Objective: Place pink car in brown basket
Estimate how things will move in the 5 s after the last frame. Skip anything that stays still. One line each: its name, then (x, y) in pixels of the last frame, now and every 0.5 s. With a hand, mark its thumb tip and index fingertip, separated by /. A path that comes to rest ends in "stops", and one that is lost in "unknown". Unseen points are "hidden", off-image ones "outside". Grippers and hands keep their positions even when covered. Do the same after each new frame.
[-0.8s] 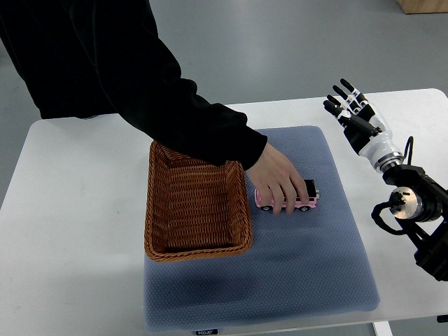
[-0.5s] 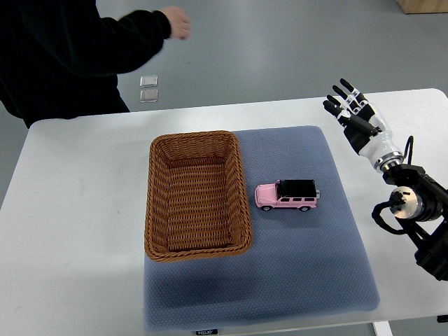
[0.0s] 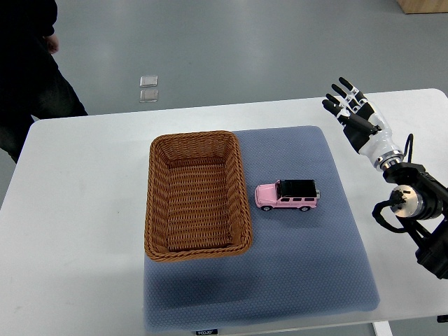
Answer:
pink toy car: (287, 195) (287, 195) (287, 195) (287, 195) (287, 195) (286, 194) (285, 194) (284, 189) (279, 161) (245, 149) (207, 170)
human hand on the left: (56, 43)/(54, 52) (14, 39)/(20, 49) (23, 96)/(23, 104) (29, 141)/(27, 149) outside outside outside outside outside outside outside
right robot hand: (338, 116)/(323, 102) (336, 117)/(320, 104) (317, 128)/(313, 113) (301, 149)/(304, 127) (303, 195)/(287, 156) (305, 199)/(290, 164) (308, 203)/(292, 172) (309, 202)/(295, 174) (301, 175)/(291, 145) (268, 162)/(258, 132) (232, 178)/(217, 146)

